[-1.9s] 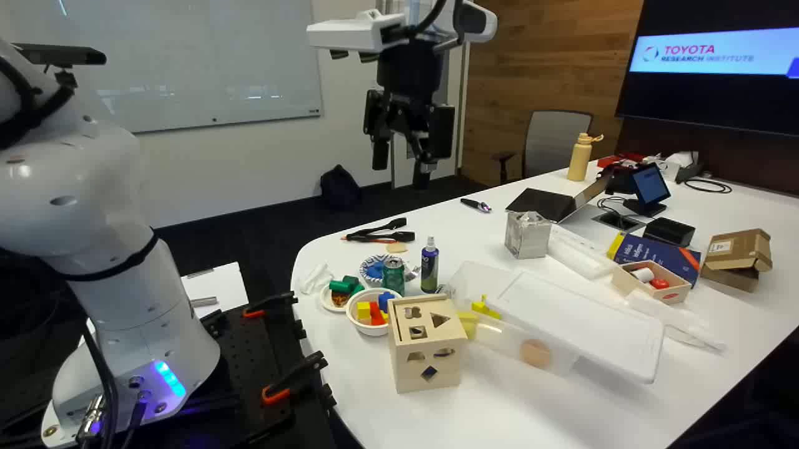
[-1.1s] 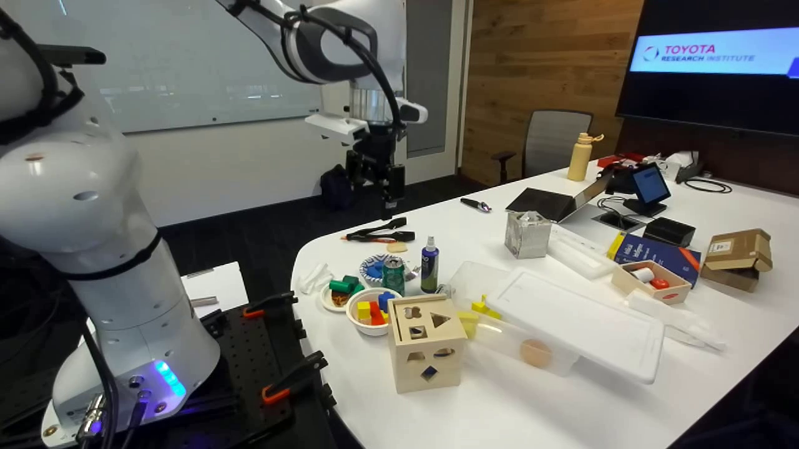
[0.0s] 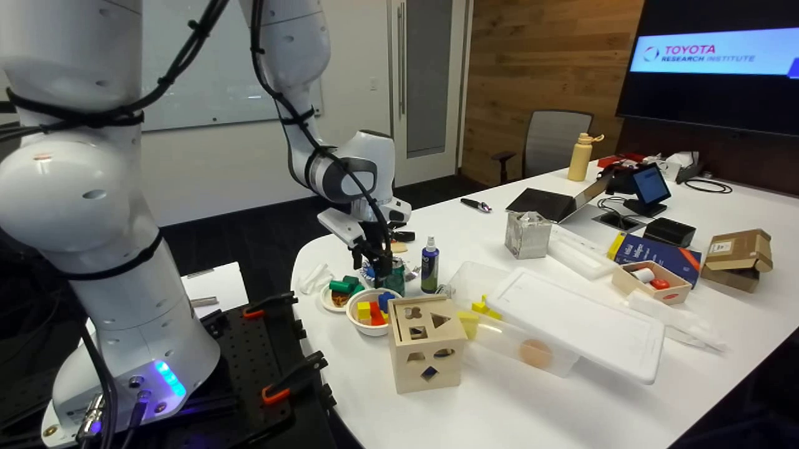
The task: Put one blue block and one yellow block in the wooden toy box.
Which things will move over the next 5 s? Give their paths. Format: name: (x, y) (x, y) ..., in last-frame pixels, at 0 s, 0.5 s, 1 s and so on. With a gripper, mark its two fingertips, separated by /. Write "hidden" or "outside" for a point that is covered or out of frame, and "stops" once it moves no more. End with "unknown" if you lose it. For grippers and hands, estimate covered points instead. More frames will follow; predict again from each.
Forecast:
blue block: (386, 302) (386, 302) (386, 302) (388, 298) (390, 295) (392, 291) (398, 273) (403, 258) (403, 275) (402, 292) (404, 303)
gripper: (379, 286)/(359, 269) (382, 297)/(362, 281) (392, 303)/(371, 288) (394, 302)/(375, 290) (391, 301)/(382, 296) (398, 291)/(388, 286) (397, 249)/(389, 242) (404, 258)/(400, 250) (398, 282)/(396, 273) (401, 295)/(399, 285) (405, 301)/(404, 290)

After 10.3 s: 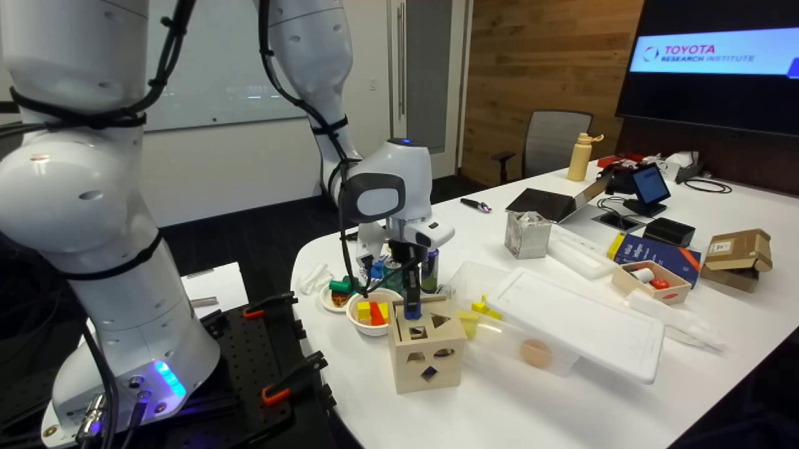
yellow block: (363, 311) (363, 311) (363, 310) (362, 309) (362, 309) (362, 309) (362, 309) (362, 309) (362, 309) (363, 303) (369, 284)
gripper: (413, 310)/(411, 299) (410, 318)/(408, 307) (412, 322)/(409, 304) (419, 314)/(412, 290) (403, 282)/(393, 263) (372, 290)/(365, 270) (365, 305)/(359, 284) (370, 314)/(361, 292) (366, 318)/(360, 299) (366, 311)/(363, 302) (371, 288)/(366, 280)

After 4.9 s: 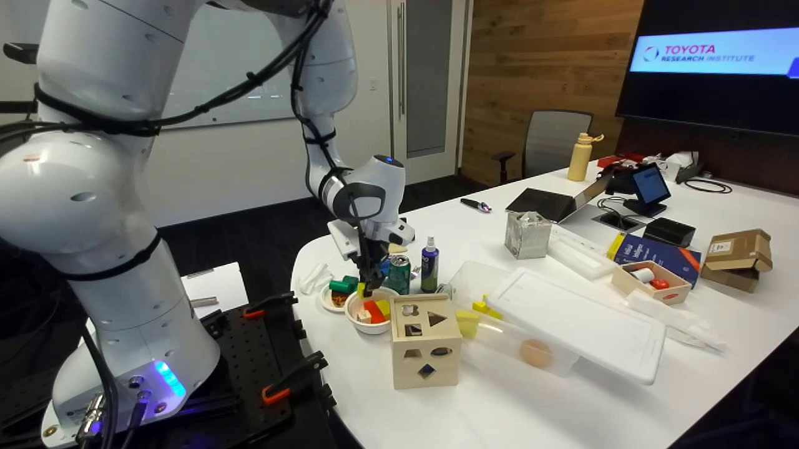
yellow block: (363, 289) (384, 269) (395, 290) (404, 313) (402, 327) (404, 328) stops
gripper: (368, 296)/(364, 288) (390, 273)/(385, 266) (406, 288)/(402, 279) (408, 318)/(405, 307) (405, 327)/(404, 315) (407, 328)/(406, 316) (413, 332)/(411, 320) (420, 337)/(418, 319) (426, 335)/(421, 305) (425, 333)/(419, 303) (419, 332)/(416, 310)

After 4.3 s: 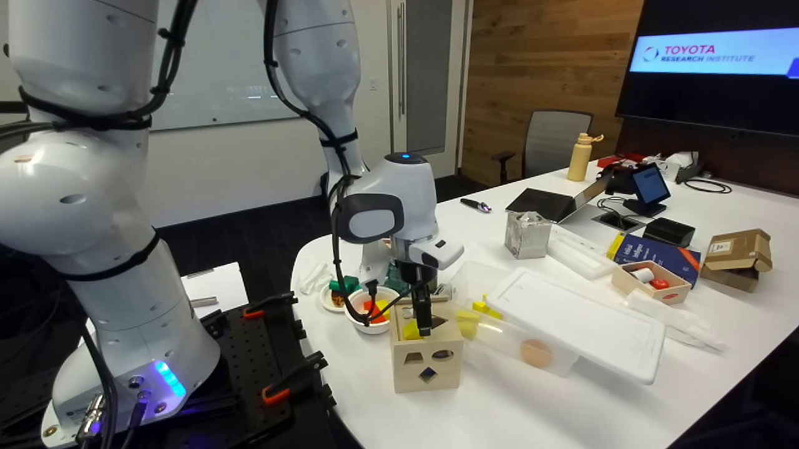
gripper: (426, 333)/(421, 304) (422, 332)/(417, 306) (415, 331)/(413, 320) (412, 326)/(410, 315) (411, 323)/(410, 311) (411, 328)/(410, 315) (412, 324)/(411, 311) (415, 328)/(413, 315) stops

